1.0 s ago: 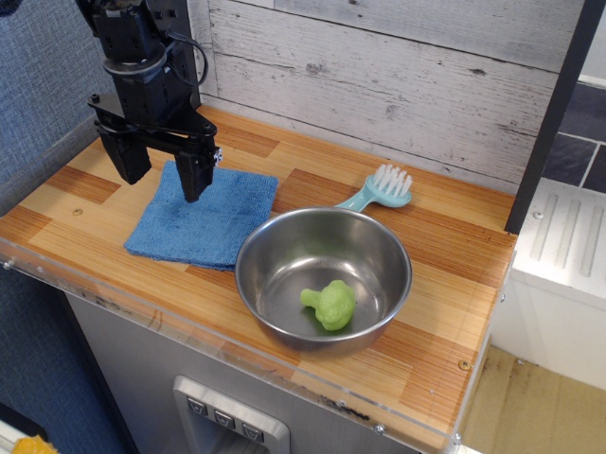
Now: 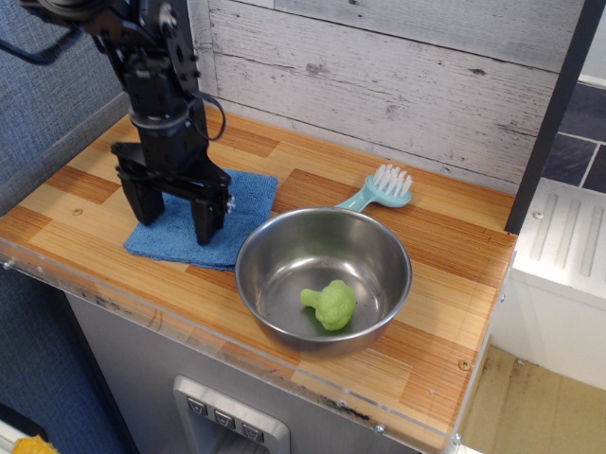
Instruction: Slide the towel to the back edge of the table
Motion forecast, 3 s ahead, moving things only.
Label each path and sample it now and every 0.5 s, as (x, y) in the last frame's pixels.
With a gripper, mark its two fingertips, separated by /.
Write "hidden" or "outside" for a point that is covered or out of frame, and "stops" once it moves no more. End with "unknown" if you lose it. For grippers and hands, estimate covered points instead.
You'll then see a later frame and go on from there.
blue towel: (202, 216) (210, 201) (232, 165) (245, 149) stops
black robot gripper: (148, 224)/(205, 244) (161, 214)/(216, 232) (185, 175)/(238, 190) (203, 160)/(254, 173) (202, 163)/(253, 175) (200, 126)/(252, 136) (197, 87)/(253, 96)

